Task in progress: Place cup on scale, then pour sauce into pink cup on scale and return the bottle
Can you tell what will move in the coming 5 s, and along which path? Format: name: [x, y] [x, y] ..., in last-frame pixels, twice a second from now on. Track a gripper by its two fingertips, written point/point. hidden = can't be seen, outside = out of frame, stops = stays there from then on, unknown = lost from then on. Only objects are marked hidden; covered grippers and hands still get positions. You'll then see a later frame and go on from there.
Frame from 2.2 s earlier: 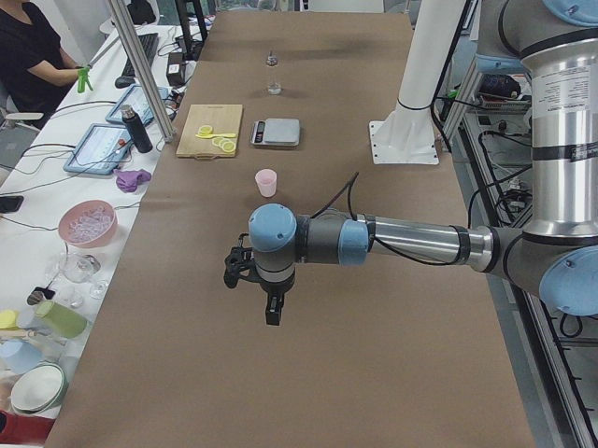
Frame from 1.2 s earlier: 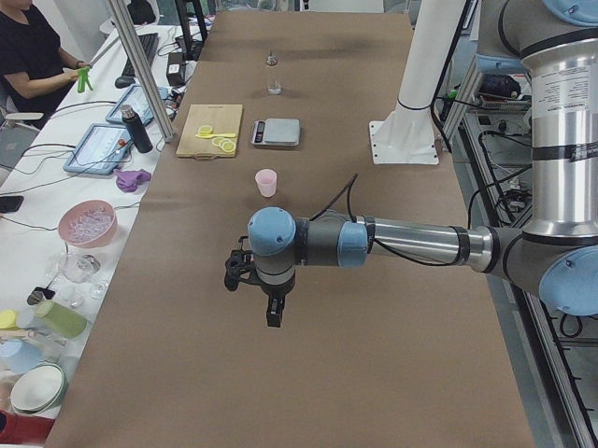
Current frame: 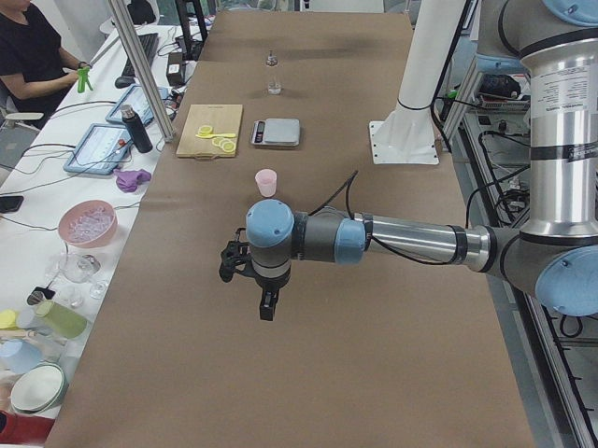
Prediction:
robot's left gripper: [270, 314]/[277, 281] [269, 317]/[276, 284] [268, 317]/[275, 284] [267, 316]/[275, 282] [268, 312]/[275, 279] [255, 288]/[260, 255] [248, 224]/[249, 196] [259, 186]/[256, 163] [266, 184]/[263, 164] [266, 191]/[263, 172] [268, 193]/[266, 176]

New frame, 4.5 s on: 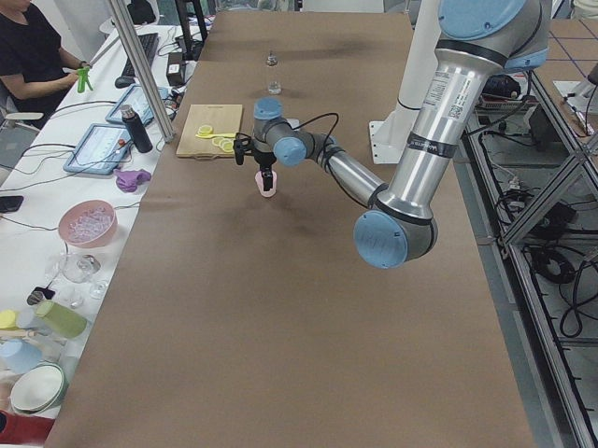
pink cup: [266, 183] [266, 183] [266, 182] [266, 180] [268, 165] [271, 145] [274, 125] [277, 119] [281, 119] stops
robot's left gripper: [267, 191]/[263, 172] [268, 193]/[266, 176] [268, 192]/[266, 182] [268, 188]/[267, 184] [266, 171]/[266, 171] [266, 143]/[265, 143] [278, 123]/[278, 123] [285, 122]/[285, 122] [287, 122]/[286, 122] [288, 122]/[285, 118] [287, 124]/[279, 109]

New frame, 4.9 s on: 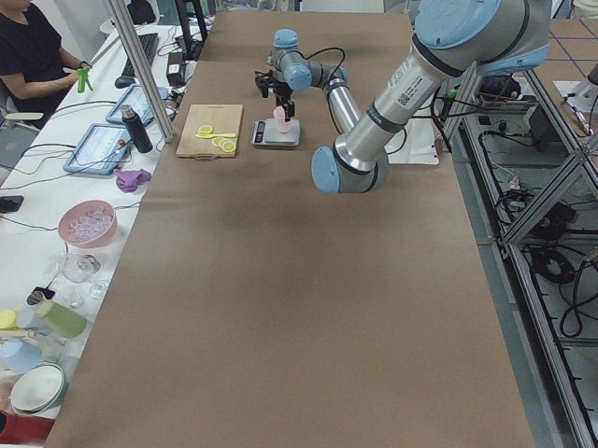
robot's left gripper: [287, 122]/[279, 108] [282, 136]/[276, 119] [267, 177]/[269, 159] [230, 222]/[240, 202] [224, 261]/[236, 235] [226, 277]/[239, 251] [228, 283]/[240, 256] stops
robot's right gripper: [301, 2]/outside outside [285, 0]/outside [285, 24]/[279, 18] [288, 42]/[281, 35] [290, 61]/[284, 54] [288, 67]/[283, 58] [284, 75]/[278, 65] [281, 80]/[275, 69] stops

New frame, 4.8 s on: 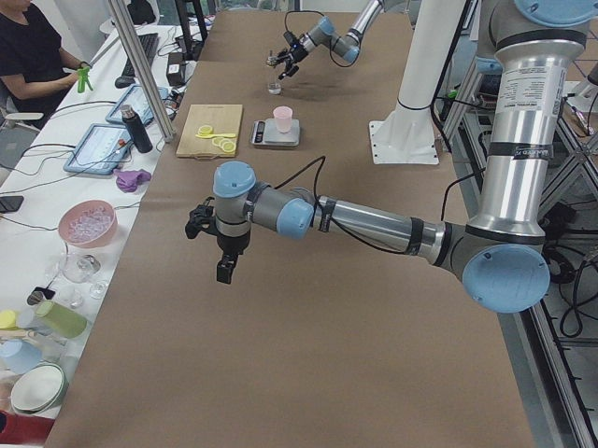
clear glass sauce bottle: [273, 76] [272, 75] [271, 74] [272, 71] [273, 66] [275, 62] [279, 65] [283, 68] [281, 73] [278, 78] [275, 80]
robot's left gripper: [227, 282]/[239, 256] [227, 282]/[239, 255] [227, 282]/[239, 255] [227, 282]/[239, 255] [228, 284]/[240, 257] [229, 285]/[240, 259] [230, 288]/[241, 261] [230, 292]/[241, 264] [230, 294]/[241, 267] stops
robot's right gripper: [279, 78]/[273, 68] [276, 80]/[271, 69] [273, 80]/[270, 72] [268, 74]/[264, 66] [267, 62]/[262, 51] [275, 70]/[269, 55] [280, 70]/[274, 56] [282, 72]/[276, 60] [281, 78]/[274, 67] [277, 83]/[271, 72] [276, 86]/[269, 75]

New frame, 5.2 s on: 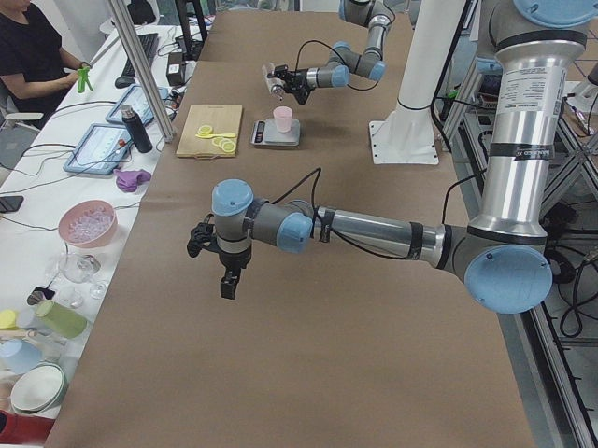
clear glass sauce bottle: [274, 80] [273, 80] [271, 80] [271, 80] [270, 80] [270, 80] [268, 73] [266, 66] stops
robot's right gripper: [274, 86]/[268, 76] [273, 85]/[266, 76] [272, 84]/[266, 75] [271, 86]/[265, 76] [272, 91]/[266, 79] [268, 87]/[262, 73] [266, 70]/[261, 57] [266, 67]/[263, 56] stops

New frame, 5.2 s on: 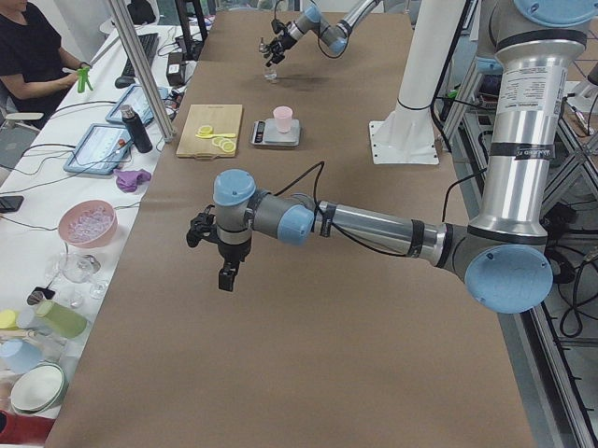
robot's left gripper: [229, 290]/[240, 263] [229, 290]/[240, 263] [228, 289]/[240, 262] [229, 290]/[240, 263] [231, 292]/[242, 265] [233, 294]/[244, 267] [233, 294]/[244, 267] [233, 295]/[244, 268] [233, 294]/[244, 267] [246, 307]/[255, 279] [255, 321]/[263, 291]
robot's right gripper: [267, 66]/[265, 58] [267, 67]/[265, 60] [267, 68]/[265, 60] [268, 68]/[265, 58] [272, 65]/[268, 55] [280, 51]/[276, 43] [274, 21]/[272, 17] outside outside [280, 7]/outside [290, 9]/outside

